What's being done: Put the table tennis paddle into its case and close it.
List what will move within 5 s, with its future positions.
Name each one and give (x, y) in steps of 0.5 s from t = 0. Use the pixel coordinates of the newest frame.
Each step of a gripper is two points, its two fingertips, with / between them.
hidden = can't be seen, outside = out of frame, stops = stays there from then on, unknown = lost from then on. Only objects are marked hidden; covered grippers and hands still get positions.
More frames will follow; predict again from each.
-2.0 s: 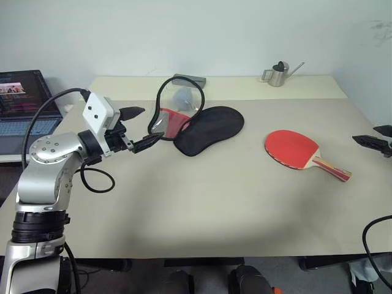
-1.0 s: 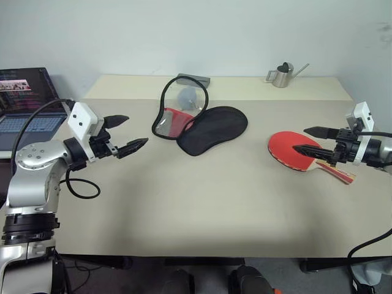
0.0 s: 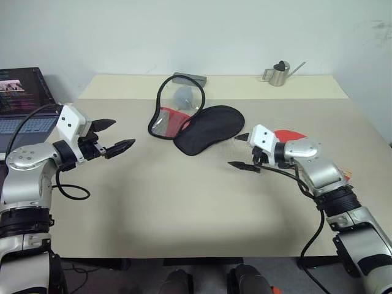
black and red paddle case: (195, 120) (195, 120) (195, 120) (190, 119) (190, 119) (191, 121) (194, 132) (200, 138) (208, 139) (214, 141) (216, 141)
blue plush keychain: (183, 99) (183, 99) (183, 99) (179, 98) (179, 98) (179, 99) (180, 103) (182, 106) (187, 109) (191, 110) (192, 110)
left gripper: (116, 121)/(135, 140) (125, 126)/(141, 146) (129, 130)/(144, 151) (141, 136)/(153, 156) (141, 134)/(153, 154) (153, 144)/(164, 164) (174, 153)/(181, 173) (179, 153)/(185, 175) stops
right gripper: (235, 138)/(228, 162) (214, 136)/(207, 162) (199, 127)/(195, 153) (194, 132)/(193, 157) (195, 144)/(194, 158) (197, 152)/(197, 157) (215, 159)/(214, 164) (233, 162)/(234, 166) (244, 165)/(245, 169) (250, 167)/(251, 171) (252, 165)/(255, 172)

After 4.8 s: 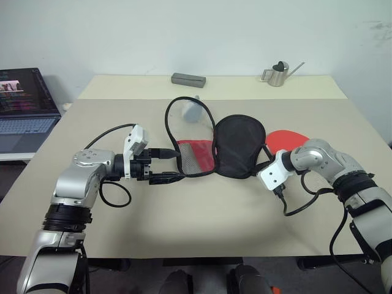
red table tennis paddle: (300, 153) (300, 153) (300, 153) (300, 153) (300, 153) (300, 151) (301, 147) (302, 142) (279, 120) (241, 119) (238, 122)
left gripper: (181, 154)/(186, 176) (183, 154)/(188, 176) (193, 147)/(198, 172) (203, 143)/(208, 169) (204, 143)/(208, 169) (201, 142)/(205, 168) (197, 142)/(201, 167) (193, 141)/(198, 166) (185, 135)/(192, 159) (171, 128)/(181, 151) (168, 127)/(179, 150)
right gripper: (252, 168)/(252, 172) (253, 159)/(258, 173) (286, 153)/(283, 171) (322, 149)/(309, 168) (327, 156)/(314, 171) (328, 159)/(315, 171) (328, 156)/(316, 165) (328, 153)/(318, 159) (300, 137)/(291, 141) (257, 135)/(248, 140) (250, 137)/(241, 142)

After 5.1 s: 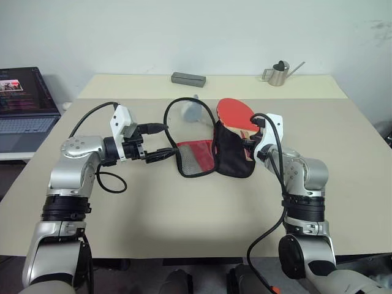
red table tennis paddle: (239, 123) (234, 131) (233, 134) (235, 133) (236, 137) stops
left gripper: (168, 127)/(179, 149) (170, 126)/(181, 149) (171, 126)/(181, 149) (171, 127)/(181, 149) (171, 127)/(182, 149) (171, 127)/(182, 149) (171, 127)/(182, 149) (172, 127)/(183, 149) (174, 125)/(184, 147) (179, 134)/(186, 158) (183, 134)/(188, 160)
right gripper: (250, 138)/(241, 142) (245, 147)/(236, 150) (243, 151)/(235, 154) (245, 152)/(237, 155) (246, 157)/(237, 160) (246, 157)/(236, 160) (251, 151)/(230, 154) (265, 120)/(246, 124) (263, 156)/(257, 159) (264, 164)/(262, 166) (256, 162)/(253, 164)

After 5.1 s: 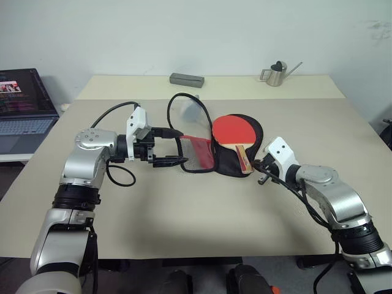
black and red paddle case: (216, 138) (216, 138) (216, 138) (217, 138) (217, 138) (217, 138) (217, 138) (217, 138) (227, 136) (236, 139) (238, 141)
left gripper: (184, 134)/(189, 159) (185, 135)/(190, 159) (186, 135)/(191, 159) (185, 133)/(191, 158) (177, 128)/(185, 150) (150, 118)/(164, 135) (152, 123)/(166, 138) (162, 124)/(172, 133) (194, 115)/(200, 126) (226, 124)/(232, 135) (237, 139)/(242, 148)
right gripper: (254, 162)/(251, 164) (263, 157)/(261, 159) (250, 168)/(247, 170) (244, 166)/(242, 167) (245, 159)/(243, 161) (240, 153)/(238, 156) (231, 153)/(229, 156) (231, 149)/(230, 151) (247, 157)/(245, 159) (260, 165)/(259, 167) (269, 166)/(267, 168)

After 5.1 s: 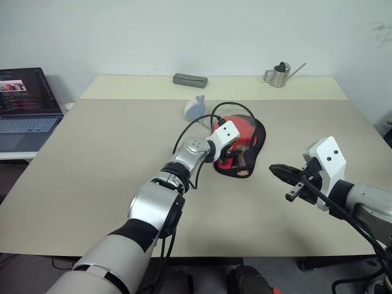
left gripper: (238, 142)/(243, 151) (227, 134)/(241, 149) (223, 113)/(238, 129) (192, 111)/(206, 127) (196, 106)/(208, 124) (196, 106)/(208, 124) (197, 108)/(209, 126) (199, 110)/(211, 128) (200, 111)/(212, 130) (201, 113)/(212, 132) (198, 120)/(206, 141)
right gripper: (270, 166)/(269, 168) (276, 151)/(258, 165) (265, 130)/(243, 142) (262, 121)/(243, 126) (258, 123)/(243, 125) (255, 131)/(248, 132) (263, 141)/(261, 142) (264, 144)/(262, 146) (258, 145)/(257, 147) (253, 146)/(252, 149) (249, 148)/(248, 150)

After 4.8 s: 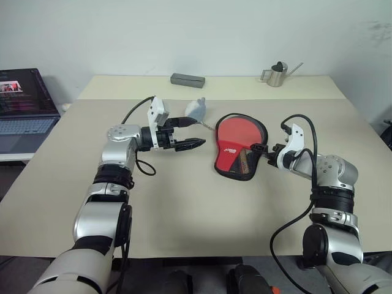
red table tennis paddle: (240, 142) (236, 142) (236, 142) (235, 156) (235, 173) (235, 195) stops
black and red paddle case: (241, 146) (237, 146) (237, 146) (235, 161) (235, 178) (235, 200) (232, 203) (236, 203) stops
blue plush keychain: (195, 111) (192, 111) (192, 111) (197, 120) (203, 132) (204, 148) (201, 150) (205, 150) stops
left gripper: (198, 121)/(206, 141) (199, 120)/(206, 142) (196, 126)/(203, 148) (191, 151)/(194, 174) (189, 167)/(189, 192) (188, 186)/(183, 213) (191, 190)/(184, 218) (195, 188)/(188, 216) (186, 161)/(187, 185) (175, 146)/(179, 168) (176, 137)/(183, 160)
right gripper: (252, 146)/(251, 148) (244, 151)/(243, 153) (244, 153)/(243, 155) (244, 169)/(242, 172) (246, 187)/(245, 190) (249, 209)/(249, 213) (246, 212)/(246, 215) (263, 199)/(254, 203) (276, 131)/(259, 148) (241, 157)/(232, 183) (223, 164)/(216, 187)

